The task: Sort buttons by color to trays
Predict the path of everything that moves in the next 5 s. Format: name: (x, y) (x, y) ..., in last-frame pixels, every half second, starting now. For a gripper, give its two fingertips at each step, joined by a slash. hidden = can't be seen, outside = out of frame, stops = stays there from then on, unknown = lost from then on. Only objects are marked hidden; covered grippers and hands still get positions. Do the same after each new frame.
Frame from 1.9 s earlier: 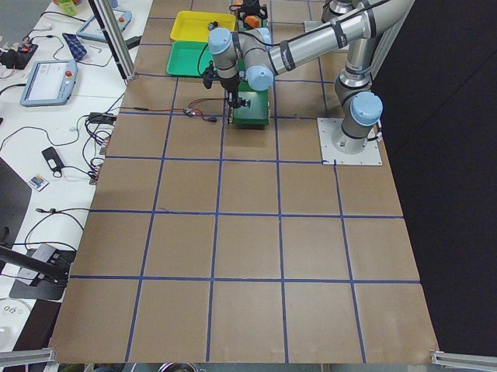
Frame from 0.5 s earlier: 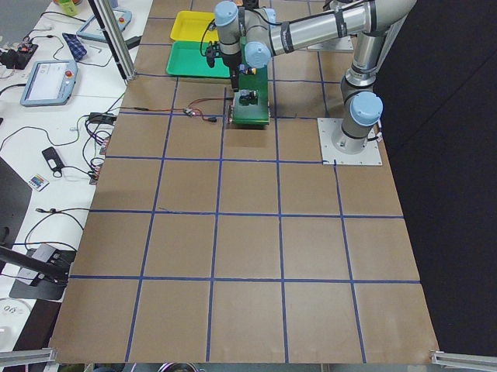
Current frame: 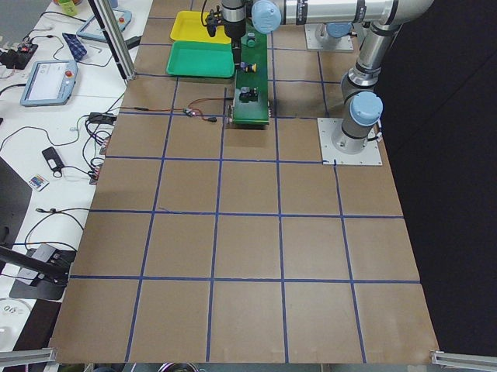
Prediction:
green button with dark elongated body: (248, 94) (248, 90) (248, 87) (248, 84) (248, 81) (248, 78) (248, 75) (248, 73) (248, 71) (249, 69) (249, 67)
yellow push button: (248, 67) (248, 65) (248, 63) (248, 61) (248, 59) (248, 56) (248, 54) (248, 52) (248, 50) (248, 48) (248, 46)
round green-capped button: (251, 40) (251, 38) hidden hidden hidden hidden (215, 39) (215, 44) (216, 49) stops
robot's left gripper: (238, 68)/(237, 53) (243, 65)/(242, 50) (245, 67)/(244, 53) (245, 67)/(244, 52) (245, 67)/(244, 52) (245, 66)/(244, 52) (243, 64)/(242, 50) (243, 63)/(242, 48) (243, 60)/(243, 46) (226, 59)/(227, 42) (223, 59)/(224, 43)
robot's right gripper: (261, 30)/(245, 30) (261, 31)/(245, 31) (261, 32)/(246, 32) (259, 34)/(248, 34) (253, 33)/(246, 32) (233, 32)/(226, 31) (219, 42)/(212, 41) (225, 41)/(210, 40) (234, 28)/(217, 26) (247, 20)/(230, 19) (254, 19)/(238, 18)

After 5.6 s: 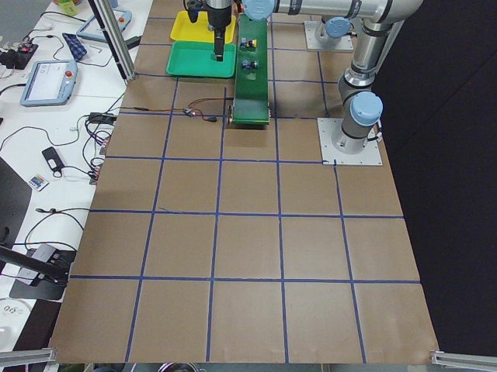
green button with dark elongated body: (249, 64) (249, 62) (249, 59) (249, 57) (249, 55) (249, 53) (249, 51) (250, 49) (250, 47) (250, 45) (250, 43)
yellow push button: (248, 43) (248, 41) (248, 39) (248, 37) (248, 35) (248, 34) (240, 29) (227, 30) (212, 33) (204, 35) (204, 35)
robot's left gripper: (220, 61)/(222, 45) (214, 70)/(216, 54) (219, 69)/(220, 54) (219, 66)/(220, 50) (221, 66)/(223, 50) (222, 69)/(227, 53) (220, 68)/(224, 52) stops
robot's right gripper: (251, 22)/(241, 14) (247, 24)/(245, 15) (246, 27)/(247, 17) (244, 31)/(246, 21) (244, 35)/(246, 25) (244, 37)/(245, 31) (240, 34)/(241, 29) (212, 28)/(213, 24) (208, 26)/(209, 17) (228, 25)/(229, 15) (243, 37)/(243, 27)

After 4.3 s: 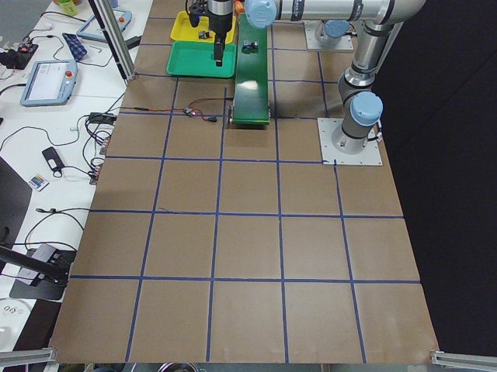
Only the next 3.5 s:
green button with dark elongated body: (250, 46) (250, 44) (250, 41) (246, 39) (242, 35) (228, 34) (205, 37) (203, 51)
robot's right gripper: (216, 24)/(217, 15) (238, 32)/(238, 22) (245, 40)/(244, 30) (247, 42)/(246, 33) (248, 41)/(247, 36) (222, 35)/(222, 30) (205, 32)/(205, 23) (211, 17)/(210, 5)

